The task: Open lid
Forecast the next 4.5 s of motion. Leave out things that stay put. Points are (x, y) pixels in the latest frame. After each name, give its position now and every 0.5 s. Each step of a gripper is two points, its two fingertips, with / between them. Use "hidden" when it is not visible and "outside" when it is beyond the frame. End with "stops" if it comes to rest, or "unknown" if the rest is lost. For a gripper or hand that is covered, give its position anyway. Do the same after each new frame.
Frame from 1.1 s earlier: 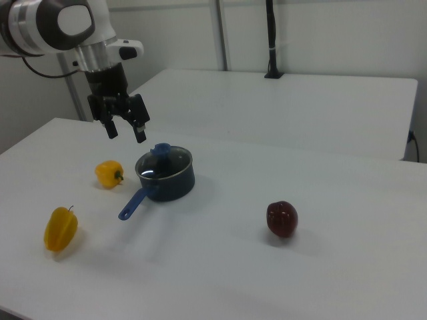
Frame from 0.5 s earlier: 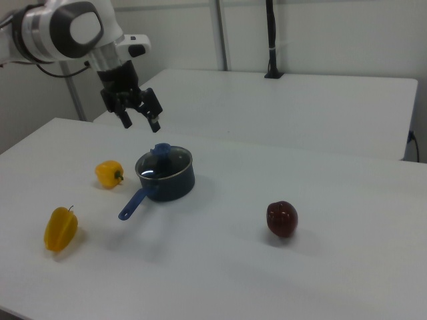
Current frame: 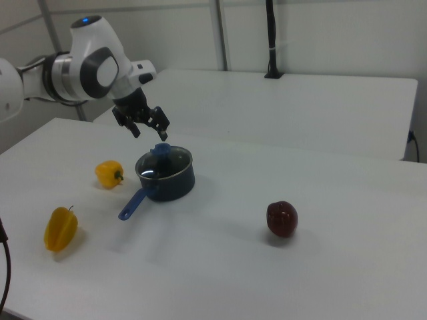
glass lid with blue knob: (164, 161) (164, 161) (164, 160) (163, 159) (171, 171) (184, 190) (197, 210) (200, 215) stops
black robot gripper: (137, 136)/(164, 139) (148, 146)/(174, 150) (149, 146)/(170, 148) (150, 147)/(166, 147) (159, 159)/(173, 159) (173, 178)/(187, 180) (187, 198)/(202, 200) (175, 188)/(194, 189) (156, 170)/(180, 170) (144, 158)/(171, 157)

